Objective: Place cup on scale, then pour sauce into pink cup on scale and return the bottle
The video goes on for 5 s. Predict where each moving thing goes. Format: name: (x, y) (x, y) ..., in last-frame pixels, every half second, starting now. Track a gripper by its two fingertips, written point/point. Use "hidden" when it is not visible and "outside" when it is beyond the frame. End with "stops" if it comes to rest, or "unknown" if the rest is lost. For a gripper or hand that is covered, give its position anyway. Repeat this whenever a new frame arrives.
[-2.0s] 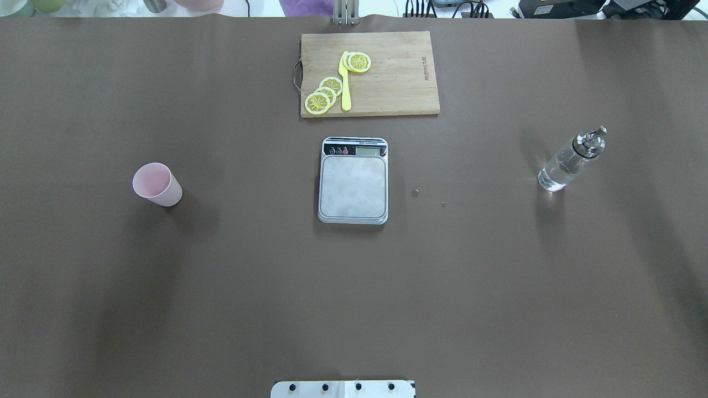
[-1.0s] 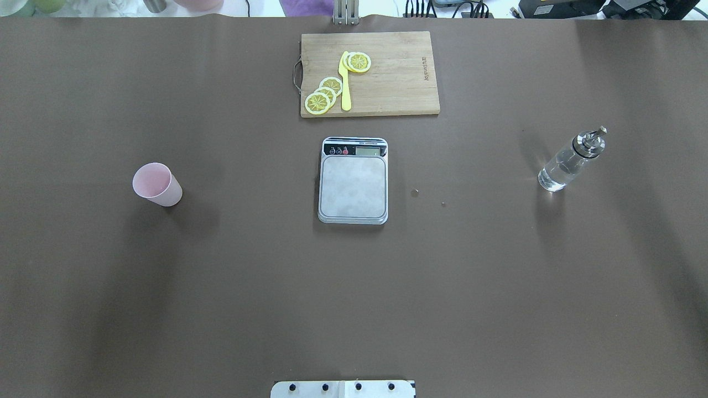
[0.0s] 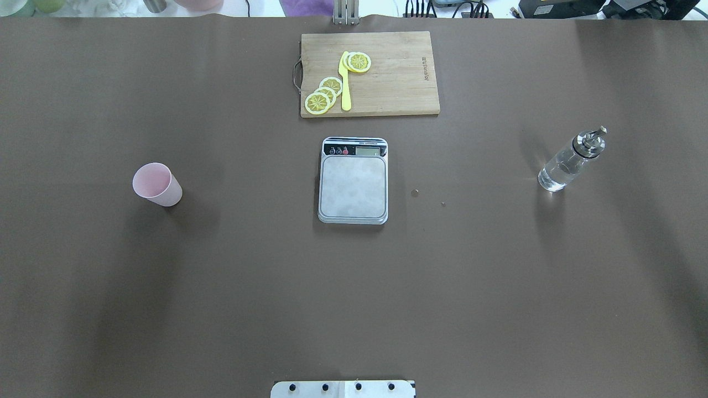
pink cup: (157, 185) (157, 185) (157, 185) (157, 185) (157, 185) (157, 185) (157, 185) (156, 182) (154, 178) (190, 167) (255, 149)
robot's left gripper: outside outside outside/(11, 134) (68, 166)/(115, 159) (97, 173)/(140, 168) (110, 184)/(151, 181) (118, 188)/(148, 186) (128, 187)/(147, 186) (139, 185)/(140, 185) (139, 157)/(141, 157) (204, 136)/(206, 135)

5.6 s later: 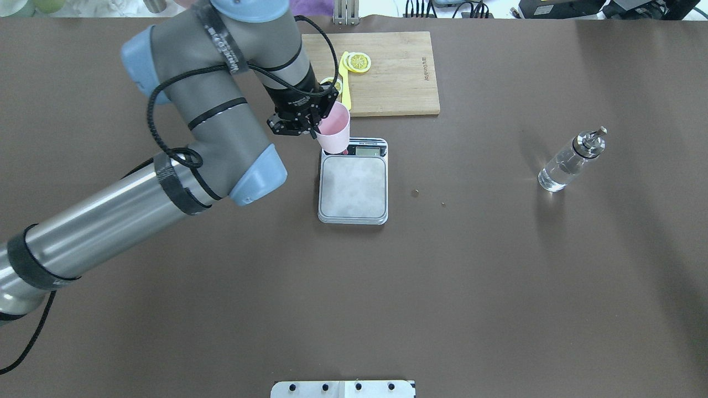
pink cup: (333, 127) (352, 147) (349, 162) (349, 171) stops
robot's left gripper: (312, 135)/(313, 134) (336, 156)/(337, 155) (330, 169)/(331, 168) (333, 177)/(335, 176) (315, 185)/(348, 167) (274, 170)/(318, 146) (240, 165)/(285, 143) (226, 169)/(270, 148) (216, 174)/(259, 153) stops
robot's right gripper: outside outside outside outside outside outside (707, 161)/outside (635, 169)/(679, 178) (640, 184)/(685, 189) (621, 202)/(669, 200) (604, 205)/(650, 202)

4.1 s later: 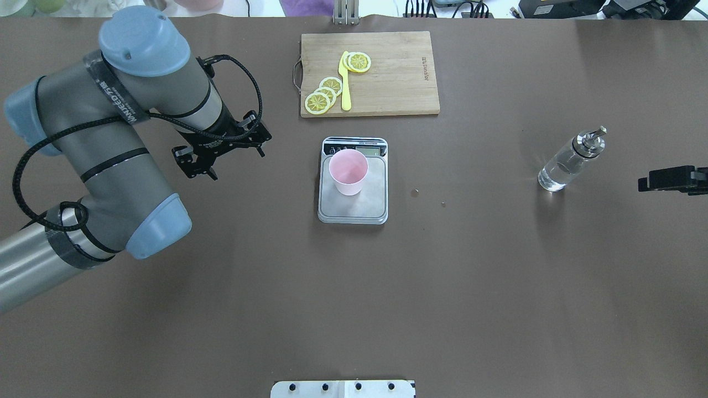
robot's right gripper: (640, 187)/(686, 190) (617, 204)/(665, 202) (601, 204)/(645, 201) (590, 203)/(629, 198) (578, 204)/(619, 197) (569, 196)/(611, 186) (557, 190)/(598, 179) (553, 187)/(593, 177) (556, 179)/(596, 170) (549, 170)/(589, 162) (546, 166)/(586, 158)

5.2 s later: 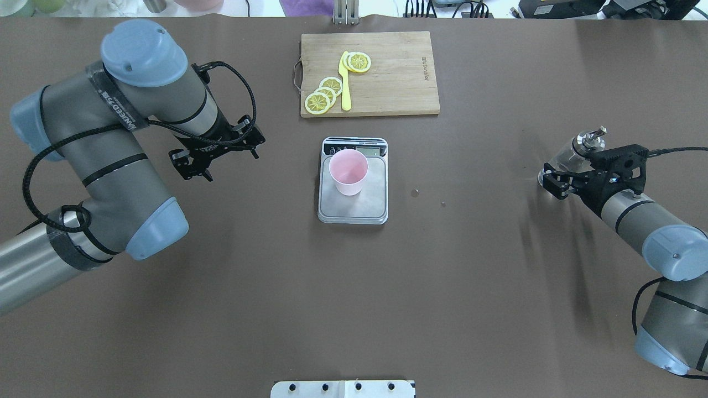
clear bottle with metal spout: (571, 161) (571, 161) (570, 161) (570, 160) (568, 156) (576, 133) (571, 114) (529, 119) (491, 133) (466, 139) (470, 144)
robot's right gripper: (546, 166)/(585, 158) (543, 165)/(580, 156) (544, 163)/(582, 155) (546, 161)/(578, 154) (545, 156)/(572, 150) (550, 136)/(578, 130) (543, 119)/(574, 113) (507, 117)/(542, 110) (473, 137)/(508, 125) (447, 143)/(482, 131) (451, 145)/(486, 133)

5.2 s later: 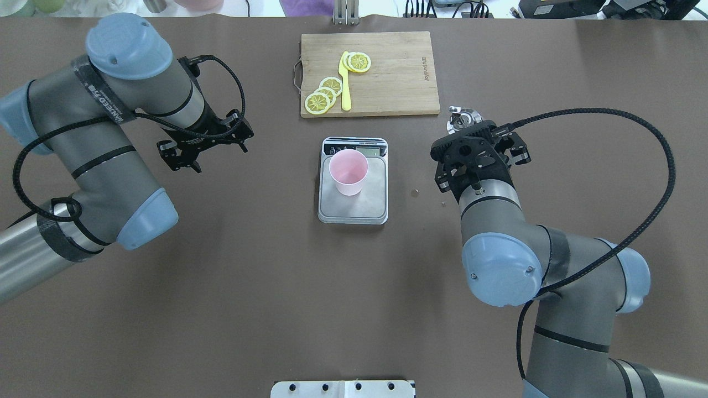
clear bottle with metal spout: (475, 146) (478, 151) (472, 154) (468, 157) (443, 161) (429, 168) (419, 171) (419, 168) (422, 160) (428, 155) (433, 150)
robot's left gripper: (200, 167)/(242, 149) (190, 163)/(233, 145) (186, 161)/(229, 144) (181, 164)/(223, 147) (176, 165)/(217, 148) (173, 163)/(215, 146) (172, 163)/(214, 146) (171, 164)/(213, 147) (171, 163)/(212, 147) (165, 161)/(206, 145) (161, 159)/(202, 142)
robot's right gripper: (458, 147)/(492, 134) (469, 156)/(499, 139) (464, 158)/(491, 139) (463, 159)/(485, 138) (442, 162)/(460, 142) (429, 169)/(446, 149) (422, 176)/(437, 157) (422, 172)/(436, 153) (426, 161)/(438, 142) (434, 153)/(444, 134) (438, 150)/(446, 131)

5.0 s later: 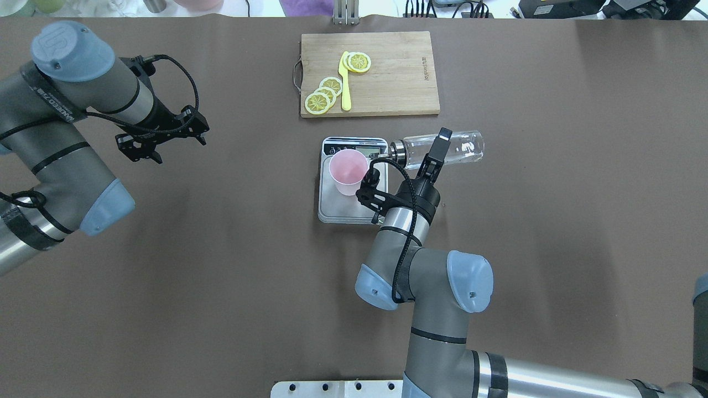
clear bottle with metal spout: (434, 149) (434, 148) (436, 144) (437, 137) (438, 129) (430, 132) (421, 136) (411, 140) (428, 128) (465, 116) (503, 111)
robot's right gripper: (438, 150)/(446, 131) (438, 147)/(446, 128) (439, 143)/(447, 125) (441, 130)/(448, 114) (441, 124)/(447, 108) (436, 125)/(444, 109) (422, 140)/(436, 124) (410, 142)/(431, 125) (423, 130)/(451, 113) (447, 112)/(481, 97) (488, 107)/(523, 97)

